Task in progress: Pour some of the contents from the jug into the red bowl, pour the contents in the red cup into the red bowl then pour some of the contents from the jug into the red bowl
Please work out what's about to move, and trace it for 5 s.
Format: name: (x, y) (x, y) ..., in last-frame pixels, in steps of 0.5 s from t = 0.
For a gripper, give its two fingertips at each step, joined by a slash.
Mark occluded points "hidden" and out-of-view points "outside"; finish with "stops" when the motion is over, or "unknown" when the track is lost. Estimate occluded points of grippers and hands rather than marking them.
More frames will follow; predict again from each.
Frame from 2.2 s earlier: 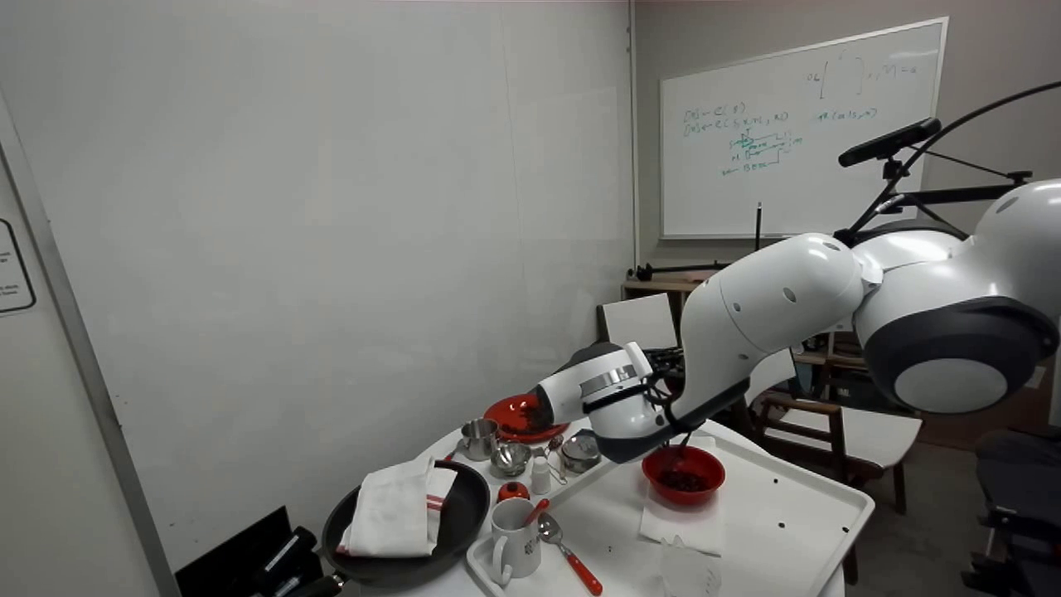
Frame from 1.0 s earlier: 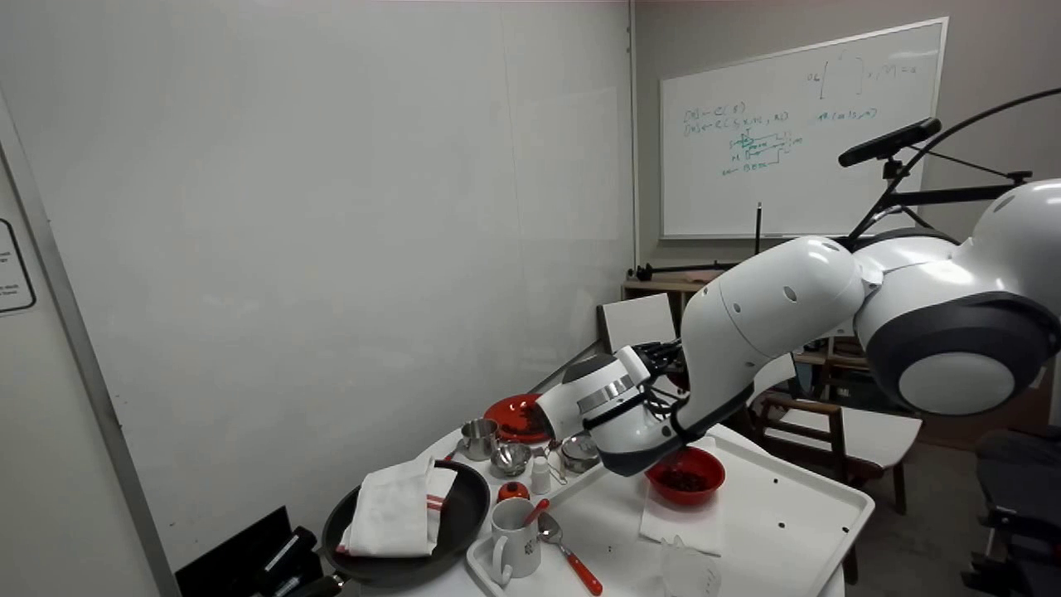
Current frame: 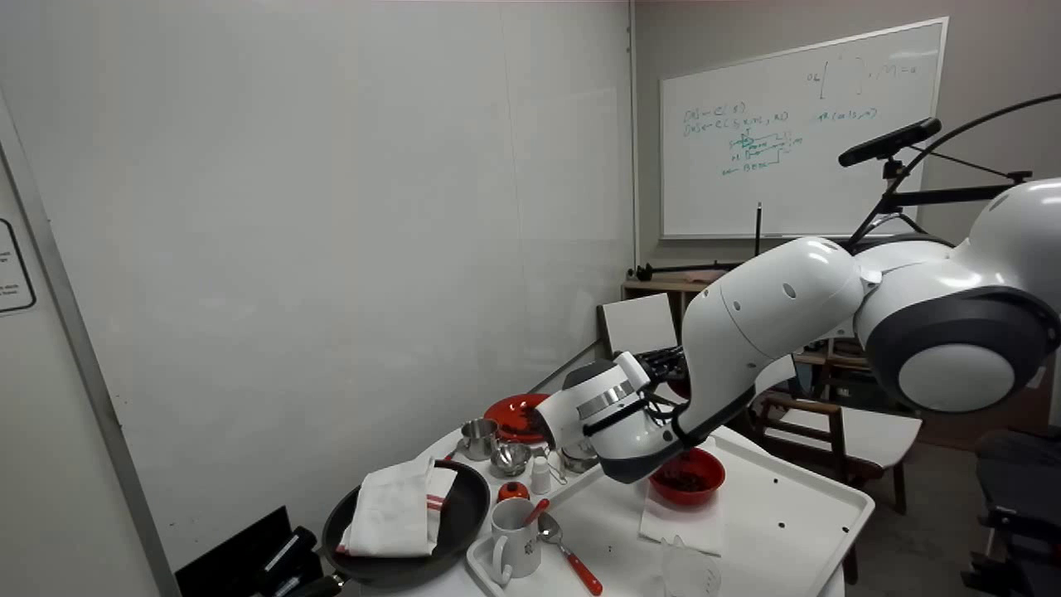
red cup: (685, 381) (685, 395) (674, 414) (660, 434) (647, 452) (637, 462) (620, 484) (607, 513) (591, 521) stops
gripper: (689, 349)/(684, 348) (699, 368)/(693, 366) (694, 396)/(689, 395) (669, 414)/(664, 415) (655, 426)/(649, 427) (647, 435)/(641, 437) (625, 454)/(619, 456) (618, 488)/(611, 489) (601, 493)/(593, 493) (614, 492)/(582, 492) (616, 479)/(572, 477)

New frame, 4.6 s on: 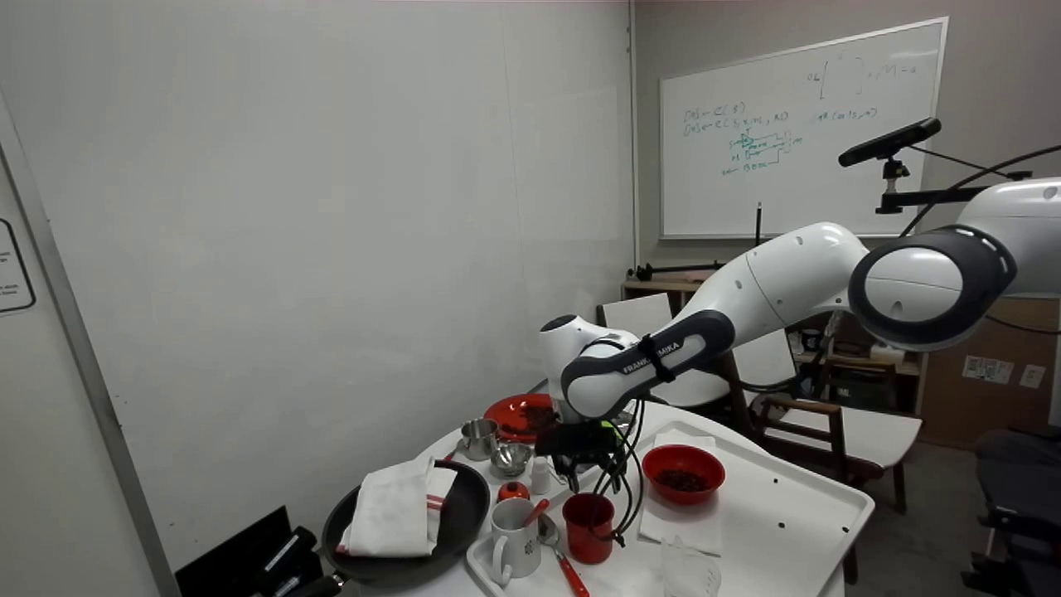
gripper: (616, 491)/(581, 491) (613, 474)/(570, 472) (617, 465)/(571, 467) (646, 468)/(597, 478) (685, 478)/(635, 488) (690, 487)/(640, 497) (695, 512)/(647, 530) (691, 516)/(645, 538) (693, 522)/(644, 541) (695, 527)/(645, 546) (691, 547)/(666, 557)

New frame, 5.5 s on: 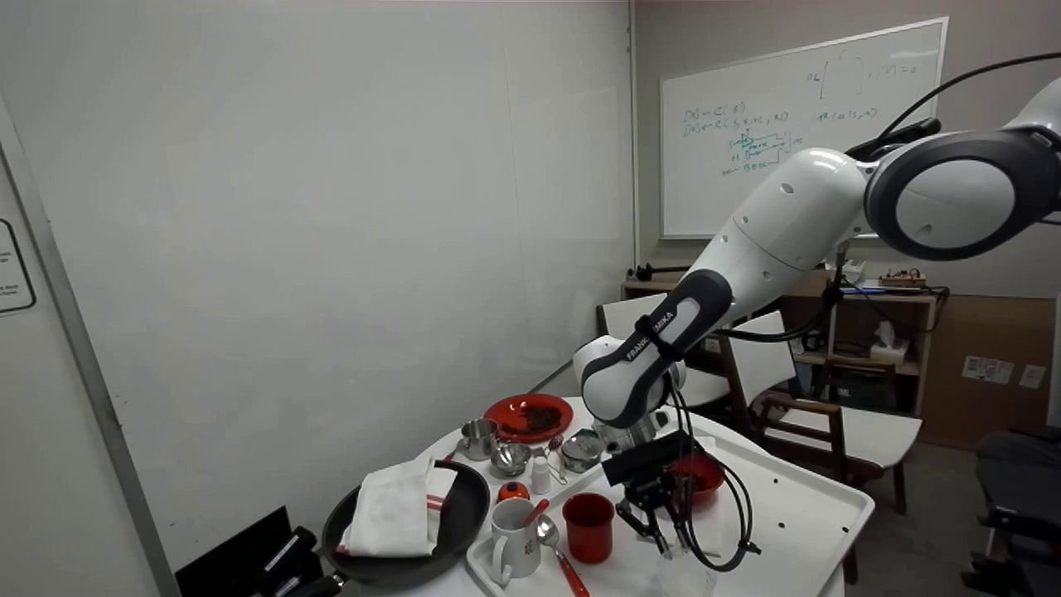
clear plastic jug: (686, 575) (677, 543) (668, 510) (660, 476) (661, 443) (652, 443) (654, 439) (663, 427) (672, 416) (688, 408) (706, 404)
gripper: (686, 550)/(672, 556) (680, 520)/(666, 525) (673, 491)/(659, 496) (668, 447)/(655, 450) (675, 416)/(662, 418) (671, 417)/(660, 417) (666, 420)/(657, 419) (672, 397)/(663, 396) (687, 392)/(679, 391) (700, 385)/(693, 384) (713, 382)/(707, 379)

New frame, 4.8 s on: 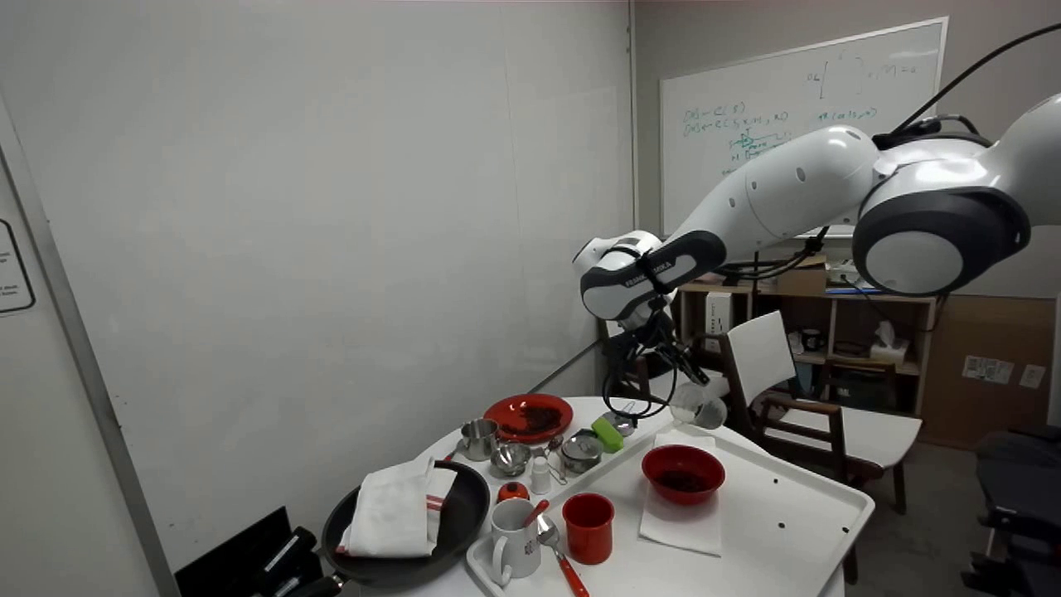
clear plastic jug: (700, 405) (715, 403) (718, 395) (719, 386) (717, 374) (715, 366) (716, 362) (715, 361) (713, 360) (718, 377) (724, 400)
gripper: (708, 383)/(702, 381) (721, 380)/(715, 377) (725, 375)/(720, 371) (720, 367)/(714, 362) (716, 357)/(710, 351) (715, 351)/(708, 345) (715, 349)/(708, 343) (715, 341)/(707, 335) (712, 337)/(705, 331) (716, 357)/(708, 352) (725, 382)/(717, 377)

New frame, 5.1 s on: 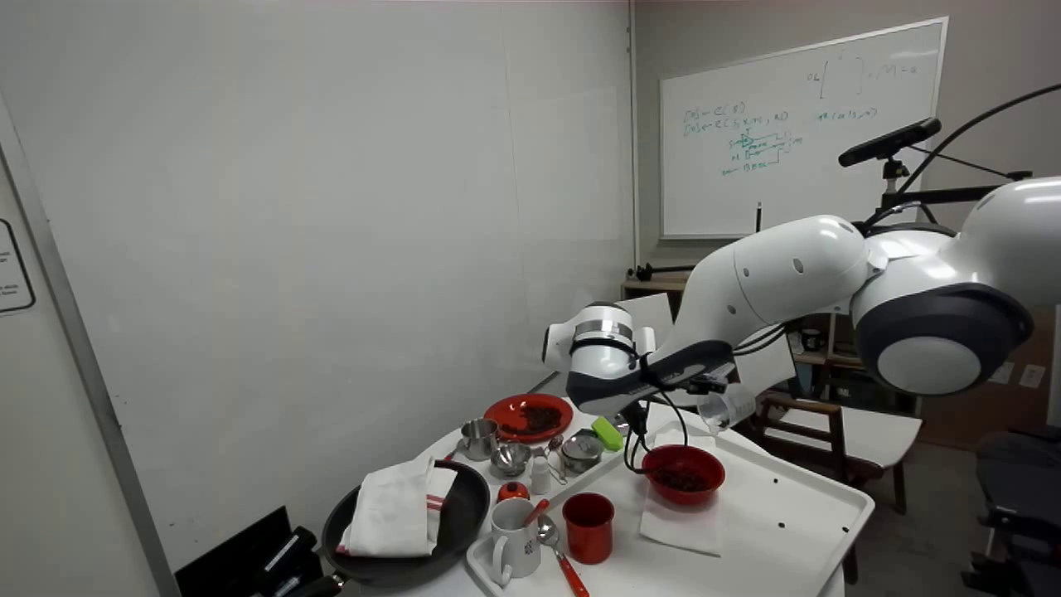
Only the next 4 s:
clear plastic jug: (726, 406) (692, 414) (656, 411) (636, 428) (636, 469) (635, 510) (667, 534) (679, 552) (675, 562)
gripper: (725, 387)/(717, 382) (696, 394)/(688, 391) (664, 382)/(655, 382) (641, 393)/(631, 394) (629, 428)/(617, 431) (637, 474)/(624, 480) (666, 498)/(654, 507) (675, 515)/(663, 524) (673, 522)/(648, 537)

